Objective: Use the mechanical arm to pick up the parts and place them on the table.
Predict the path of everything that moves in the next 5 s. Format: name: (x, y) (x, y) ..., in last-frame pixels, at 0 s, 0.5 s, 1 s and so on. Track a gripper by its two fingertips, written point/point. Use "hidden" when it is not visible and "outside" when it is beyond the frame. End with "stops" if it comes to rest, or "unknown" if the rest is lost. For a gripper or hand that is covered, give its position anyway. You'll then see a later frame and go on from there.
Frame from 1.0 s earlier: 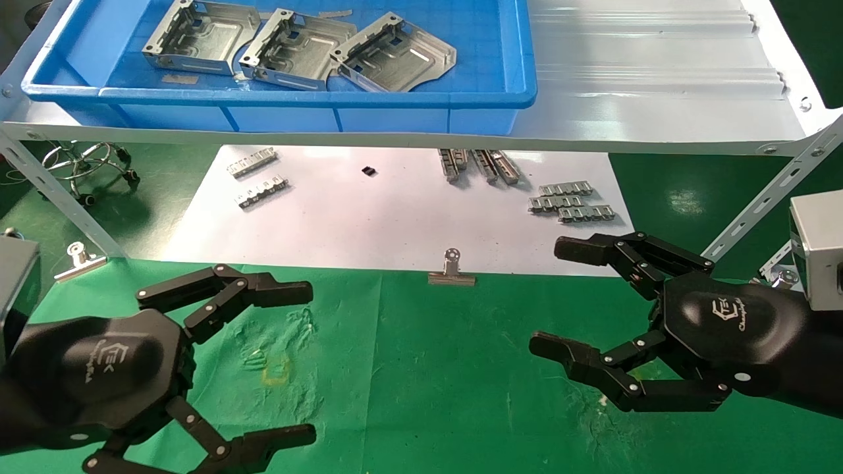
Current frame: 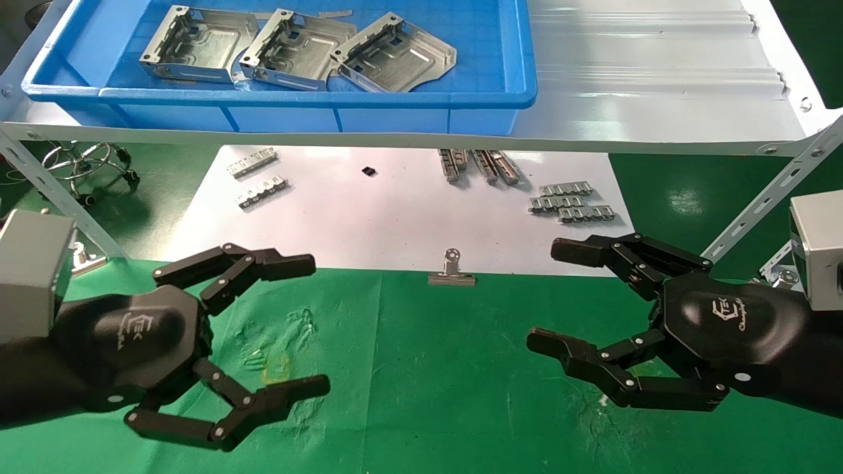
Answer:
silver metal bracket: (296, 50) (296, 50) (296, 50) (296, 50) (296, 50) (295, 49) (284, 36) (268, 9) (303, 83) (284, 236) (277, 292)
robot's left gripper: (302, 371)/(294, 274) (343, 188)/(315, 125) (312, 75)/(271, 43) (281, 49)/(234, 27) (280, 49)/(240, 30) (274, 53)/(252, 42) (260, 30)/(252, 26) outside (278, 55)/(273, 46) (271, 239)/(270, 228) (258, 344)/(259, 334)
robot's right gripper: (500, 335)/(520, 248) (494, 321)/(510, 255) (489, 299)/(497, 270) (490, 287)/(492, 280) stops

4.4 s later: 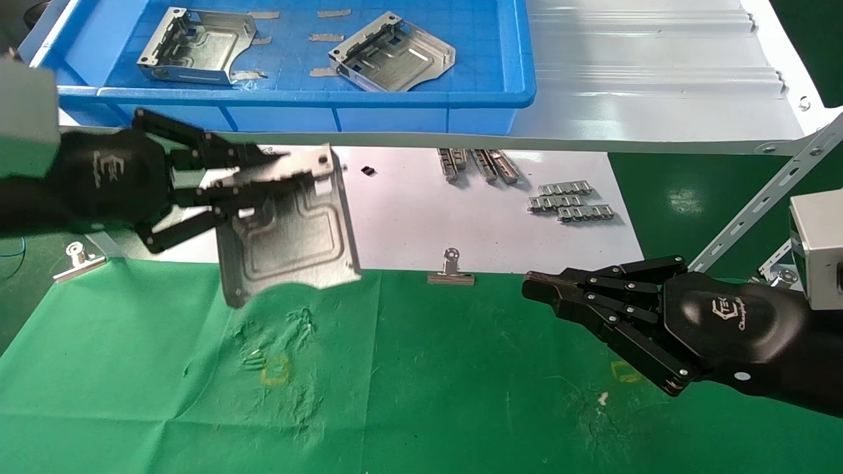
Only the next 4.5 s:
silver metal bracket: (286, 225) (278, 281) (271, 337) (265, 382) stops
robot's left gripper: (274, 202)/(273, 190) (258, 333)/(259, 324) (263, 359)/(264, 351) (266, 357)/(268, 346) (263, 370)/(267, 341) (272, 383)/(276, 323) (282, 393)/(283, 311) (288, 407)/(288, 312) (285, 437)/(289, 324) (281, 452)/(287, 330)
robot's right gripper: (491, 286)/(492, 281) (491, 286)/(492, 281) (491, 286)/(492, 281) (491, 286)/(492, 281) (491, 286)/(492, 281) (490, 288)/(492, 280) (489, 302)/(499, 268) (494, 324)/(512, 253) (500, 337)/(521, 247) (501, 338)/(522, 247)

